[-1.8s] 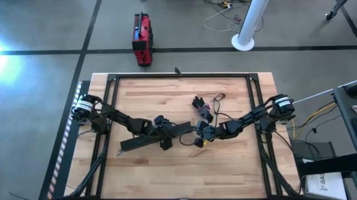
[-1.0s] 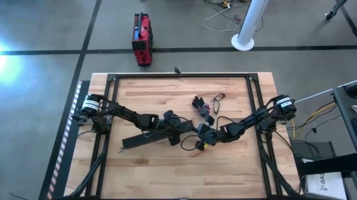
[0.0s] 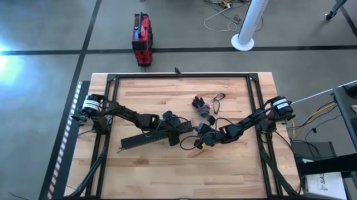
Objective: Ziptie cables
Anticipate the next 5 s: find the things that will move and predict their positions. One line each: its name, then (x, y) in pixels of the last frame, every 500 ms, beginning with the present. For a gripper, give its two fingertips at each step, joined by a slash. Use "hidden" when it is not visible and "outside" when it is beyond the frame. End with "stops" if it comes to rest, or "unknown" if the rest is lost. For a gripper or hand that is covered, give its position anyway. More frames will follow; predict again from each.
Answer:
left gripper: (182, 126)/(184, 131) (183, 126)/(184, 131) (183, 126)/(184, 131) (184, 126)/(185, 132) (184, 126)/(185, 132) (186, 126)/(187, 132) (184, 124)/(185, 131) (182, 122)/(184, 129) (150, 127)/(150, 135) (134, 138)/(133, 144) (134, 138)/(134, 144)
right gripper: (193, 127)/(192, 129) (193, 128)/(192, 129) (193, 129)/(192, 130) (192, 129)/(192, 131) (193, 129)/(192, 131) (194, 129)/(194, 130) (194, 127)/(194, 129) (193, 129)/(192, 131) (186, 127)/(186, 129) (180, 127)/(180, 133) (173, 128)/(173, 134)

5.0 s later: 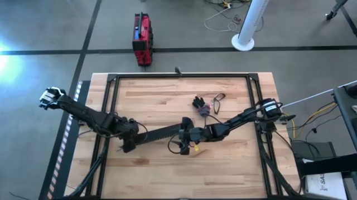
long black cable tray: (157, 134) (177, 132) (181, 131) stops
left gripper: (134, 138)/(134, 144) (155, 137)/(155, 142) (145, 142)/(143, 148) (147, 146)/(142, 154) (149, 145)/(147, 150) (151, 144)/(150, 147) (151, 145)/(151, 147) (152, 145)/(151, 147) (154, 144)/(154, 146) stops
right gripper: (173, 128)/(173, 134) (169, 132)/(170, 138) (158, 135)/(160, 141) stops

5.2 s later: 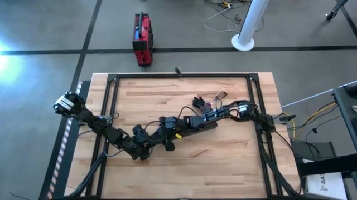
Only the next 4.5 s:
left gripper: (155, 143)/(154, 146) (154, 144)/(153, 147) (153, 143)/(153, 149) (153, 134)/(151, 145) (152, 109)/(155, 121) (145, 104)/(149, 115) (138, 104)/(140, 115) (139, 106)/(142, 116) (141, 107)/(143, 118) (142, 109)/(144, 119)
right gripper: (156, 136)/(157, 142) (153, 134)/(157, 143) (152, 129)/(158, 141) (174, 112)/(177, 126) (205, 103)/(207, 119) (219, 102)/(220, 117) (228, 101)/(227, 114) (227, 103)/(227, 113) (227, 105)/(226, 112) (226, 107)/(226, 111)

